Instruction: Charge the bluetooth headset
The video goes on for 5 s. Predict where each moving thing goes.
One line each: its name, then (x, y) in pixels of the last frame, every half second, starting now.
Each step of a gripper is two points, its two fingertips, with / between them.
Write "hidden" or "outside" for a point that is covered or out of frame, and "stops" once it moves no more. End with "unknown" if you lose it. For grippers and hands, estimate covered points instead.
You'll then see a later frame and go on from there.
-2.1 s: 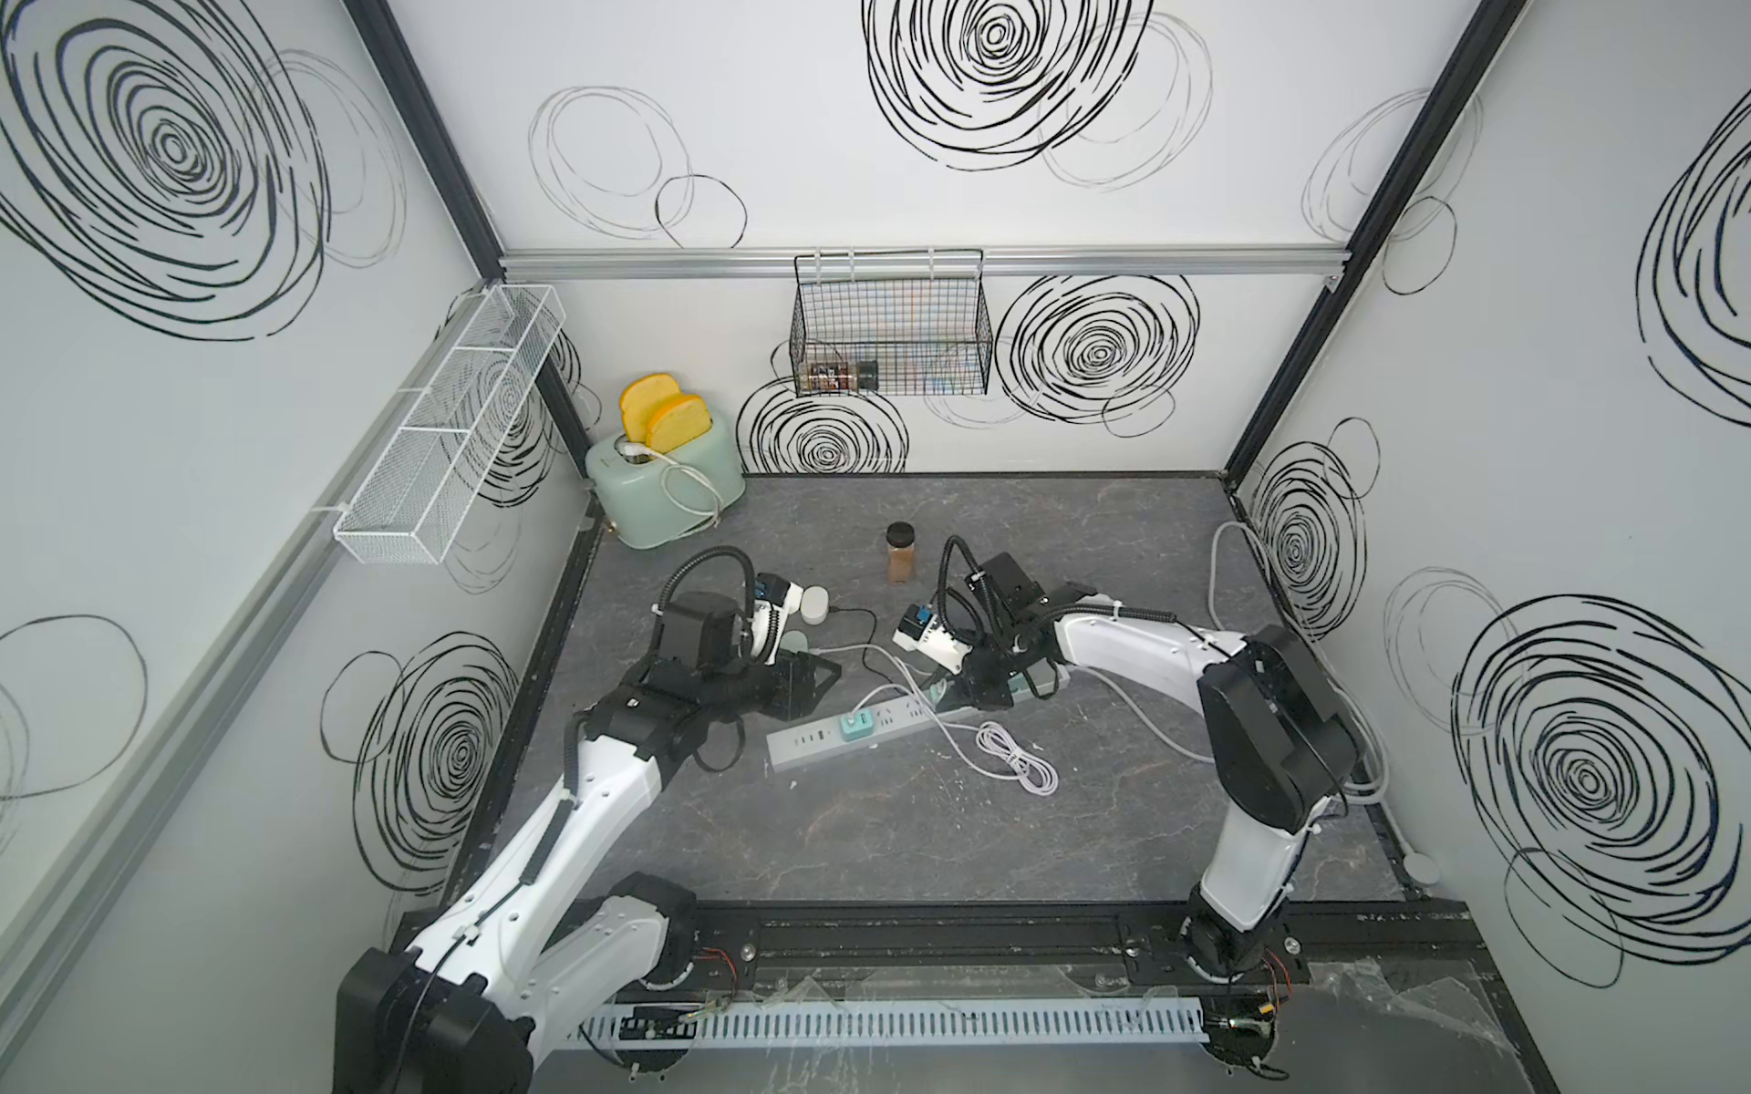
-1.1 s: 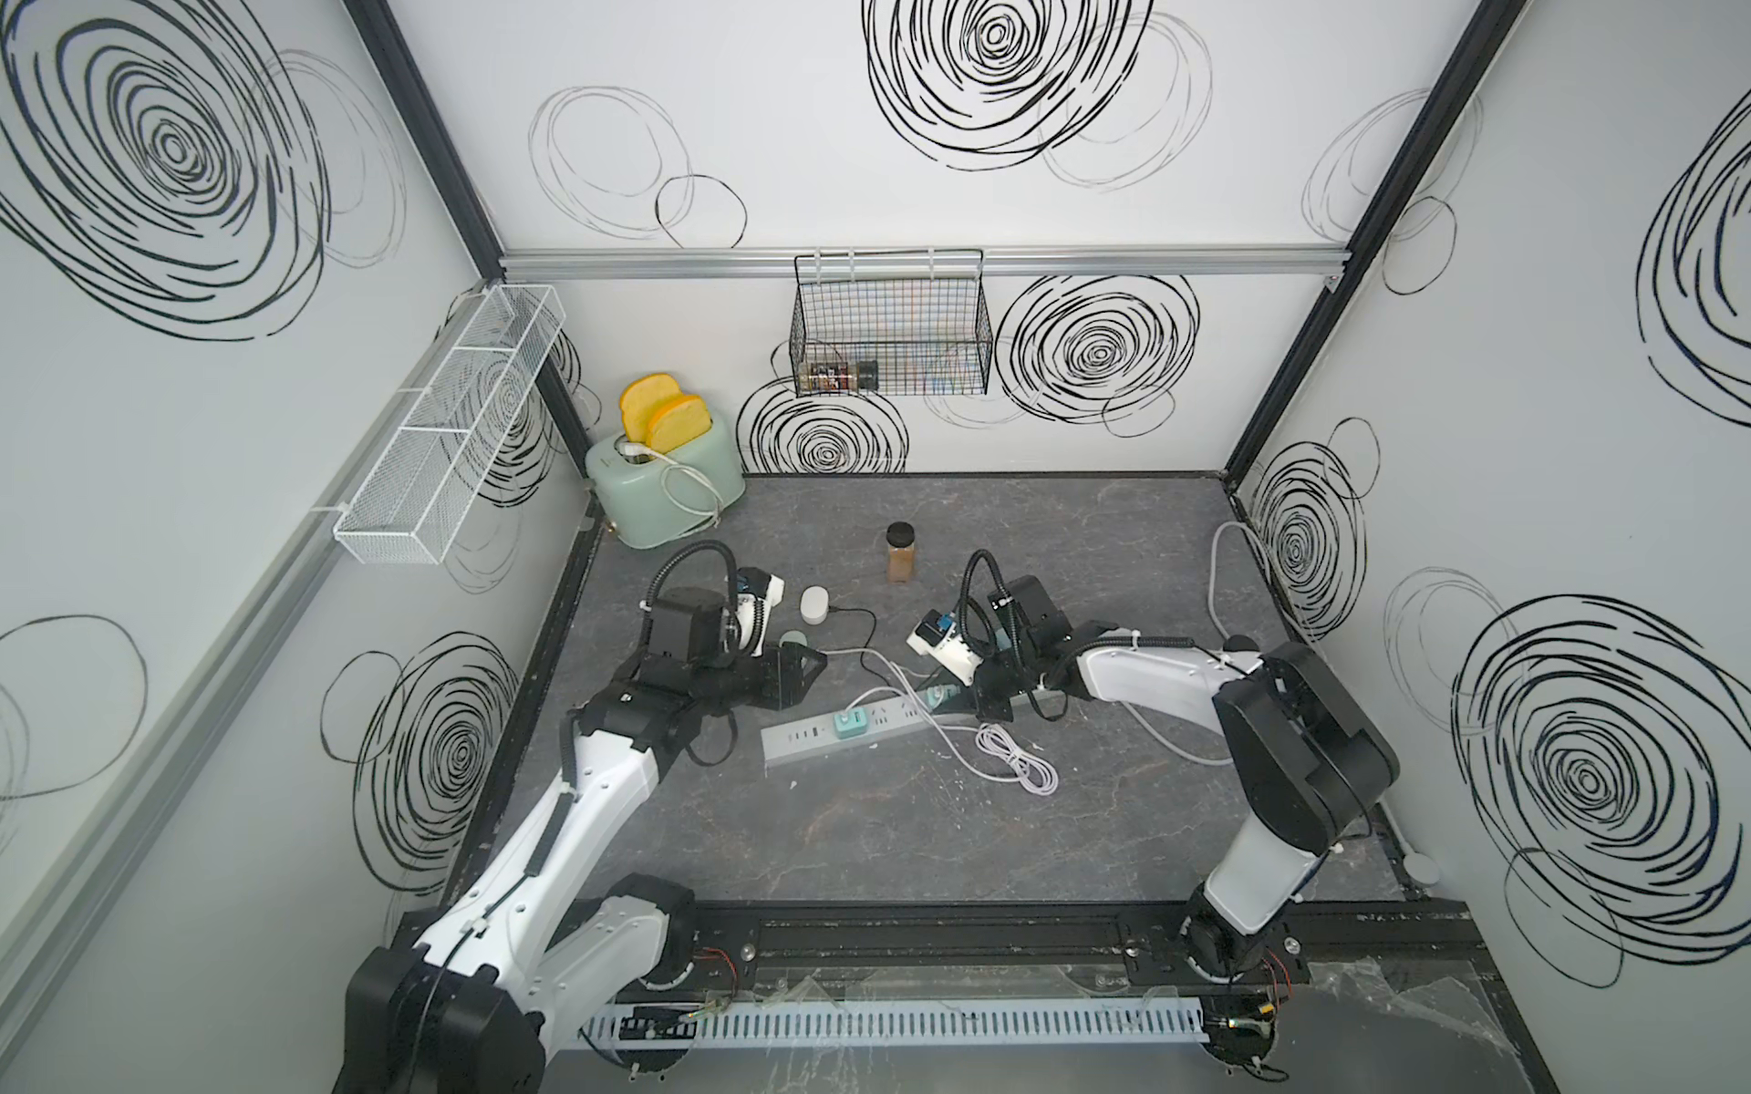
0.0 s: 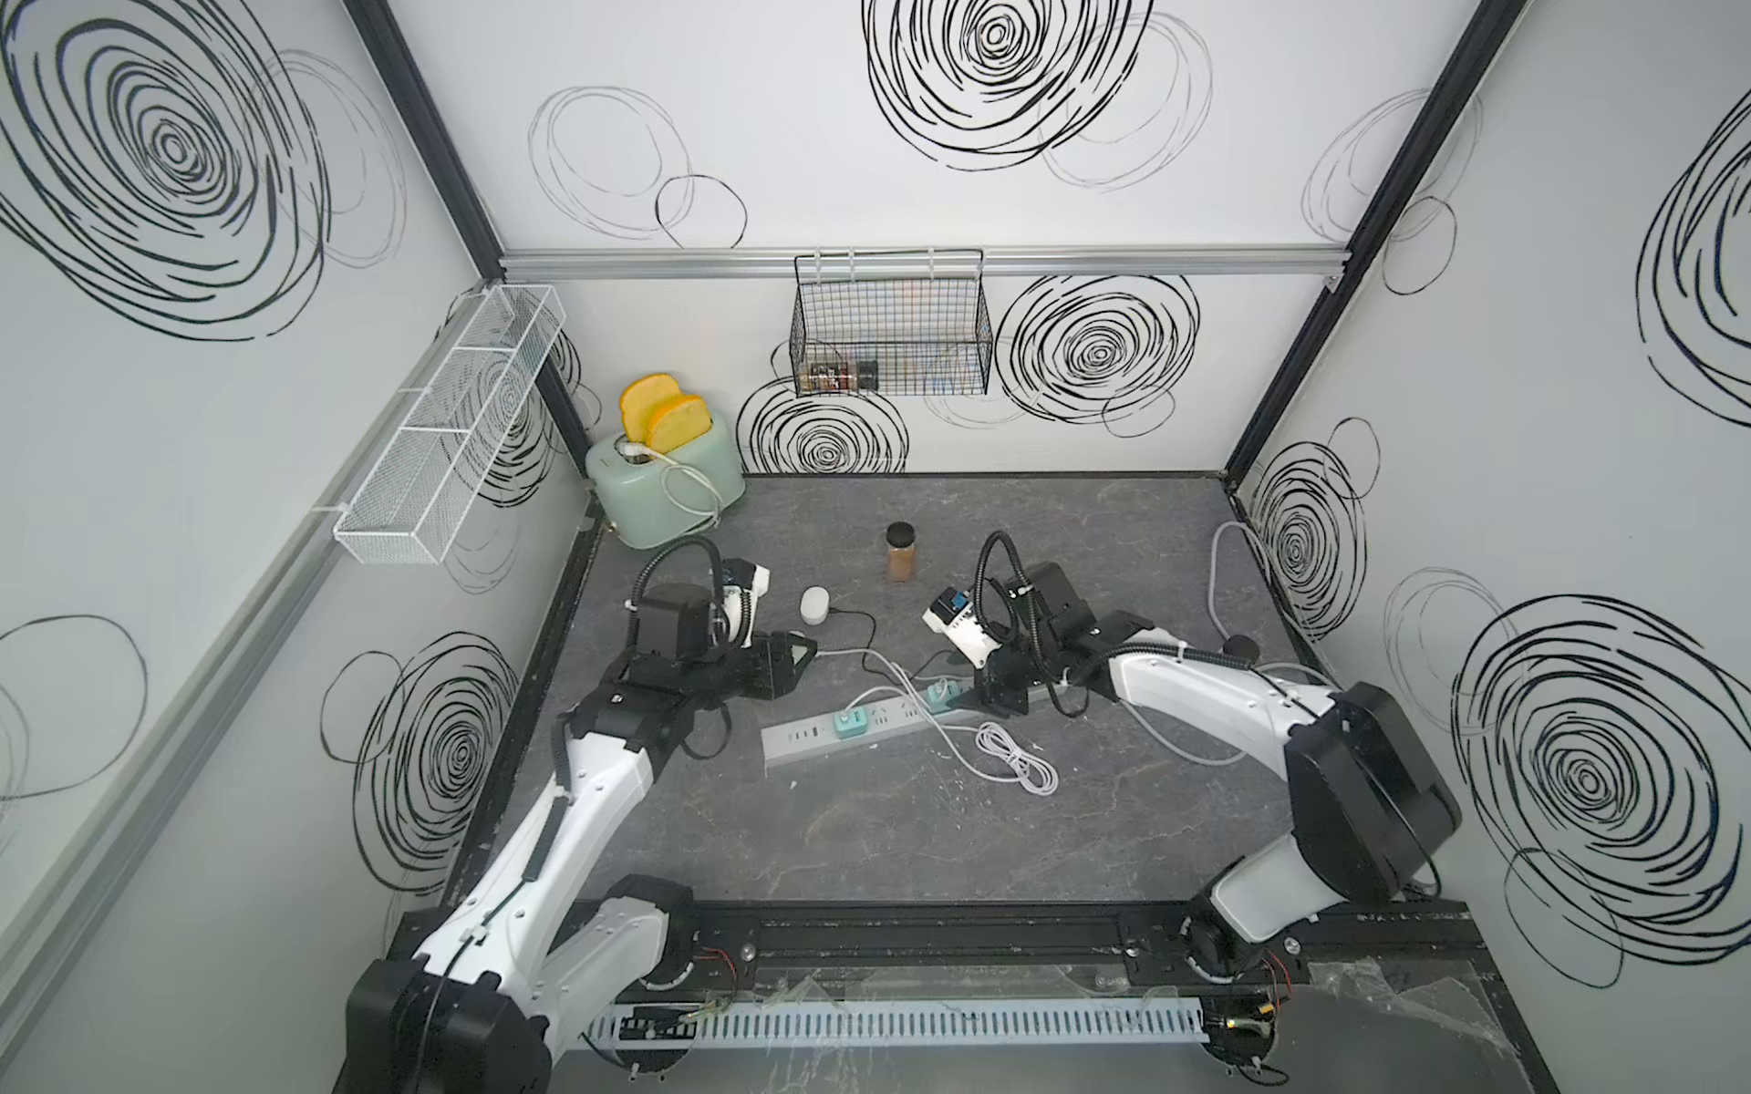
right gripper: (955, 706)/(966, 692) (959, 707)/(969, 690) (956, 697)/(964, 680) (951, 697)/(955, 678) (953, 709)/(954, 689) (959, 716)/(958, 695) (950, 690)/(952, 670) (960, 717)/(960, 696) (940, 676)/(942, 659) (982, 691)/(990, 674) (964, 684)/(975, 670)

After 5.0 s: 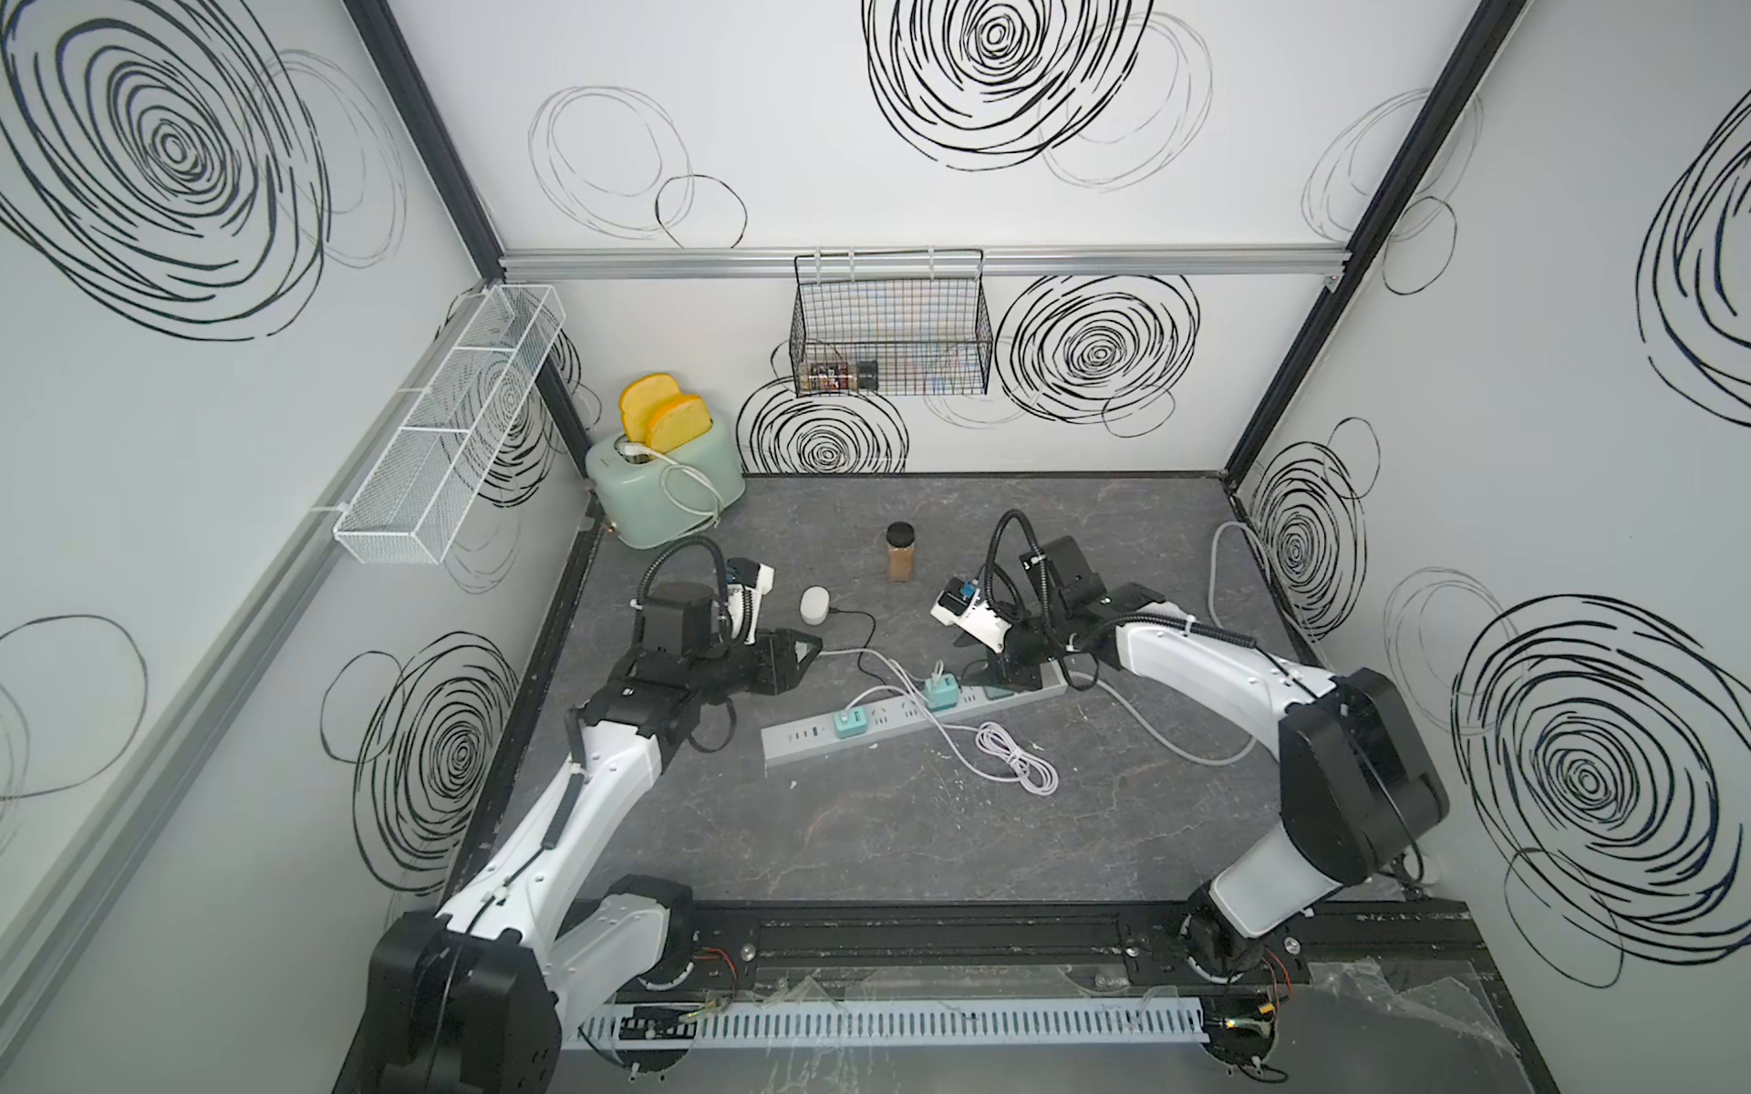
right gripper: (963, 684)/(974, 670) (947, 697)/(958, 683) (946, 701)/(957, 687) (941, 700)/(952, 686) (943, 709)/(954, 695) (944, 717)/(956, 703) (940, 717)/(954, 703) (935, 716)/(948, 703) (919, 711)/(933, 698) (919, 714)/(933, 700) (906, 709)/(922, 696)

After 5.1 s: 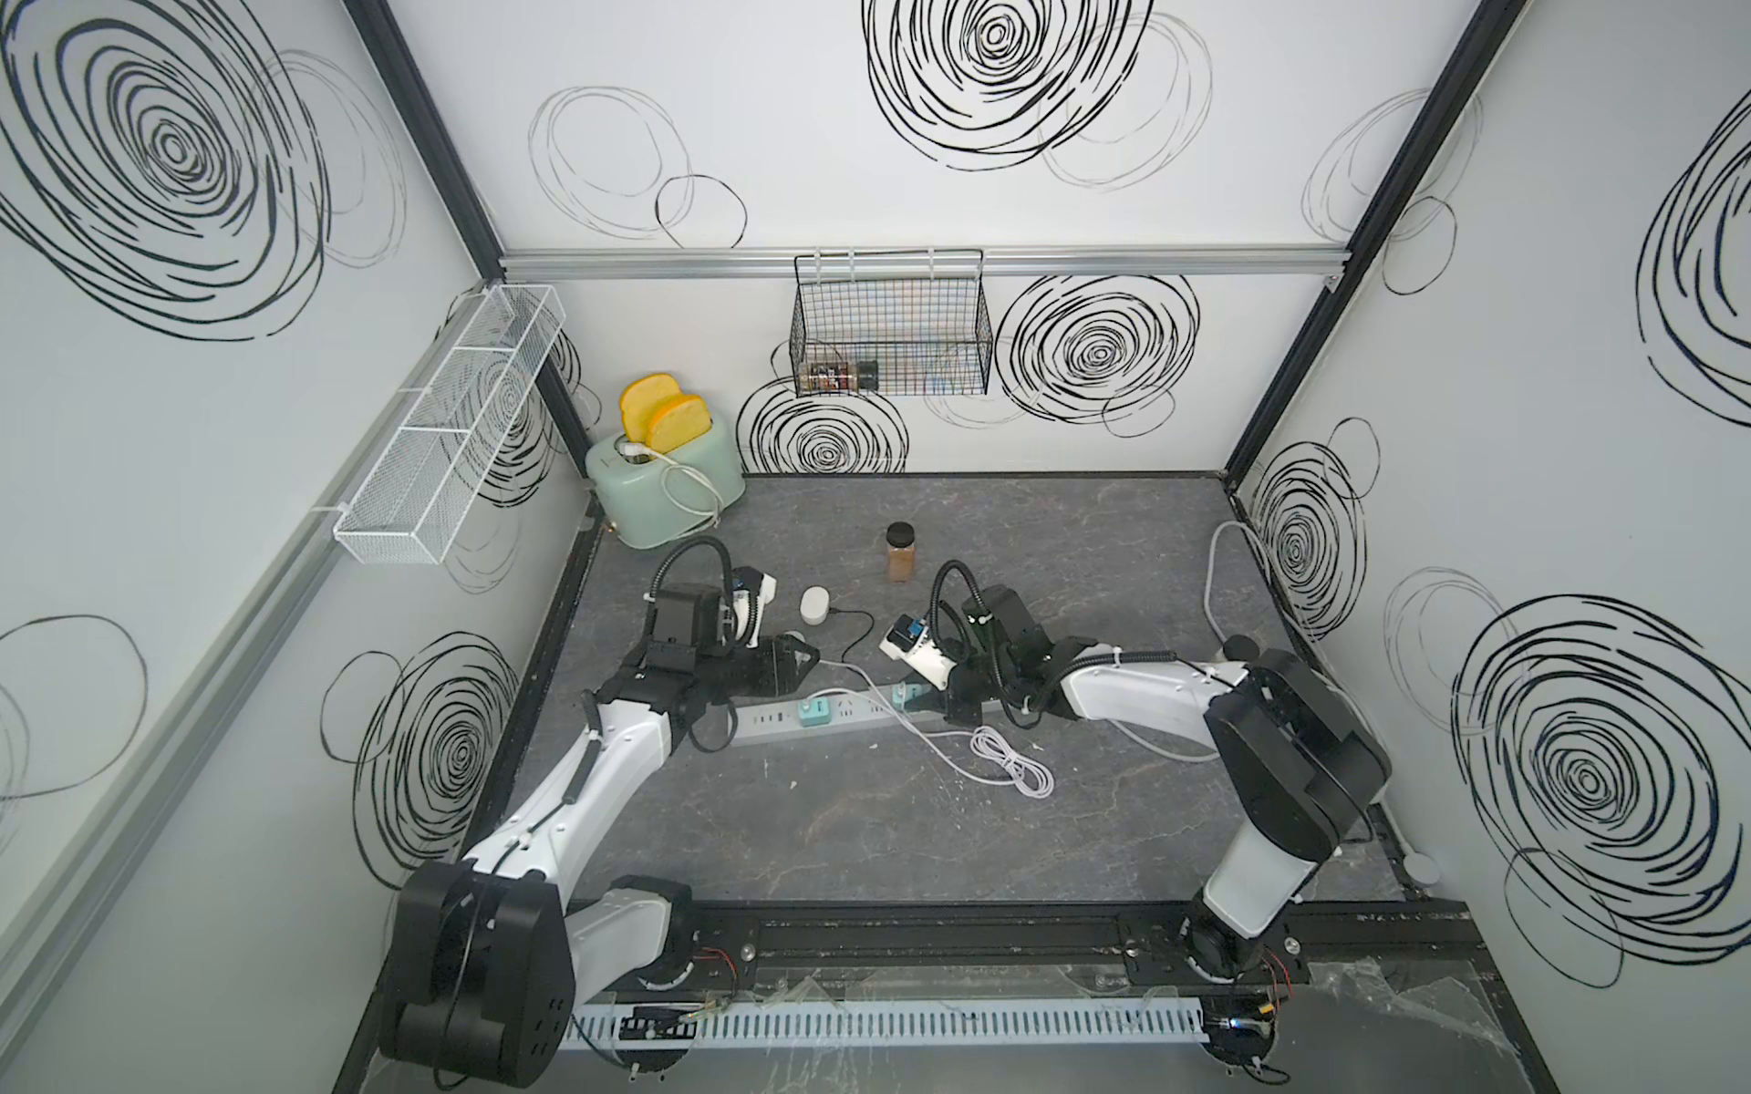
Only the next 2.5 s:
left gripper: (818, 654)/(813, 643) (815, 651)/(807, 640) (787, 645)/(777, 609) (758, 640)/(747, 577) (749, 672)/(735, 614) (756, 676)/(746, 618)
right gripper: (903, 708)/(919, 695) (903, 708)/(919, 695) (993, 677)/(994, 643) (1084, 645)/(1070, 591) (1112, 661)/(1106, 609) (1116, 671)/(1113, 619)

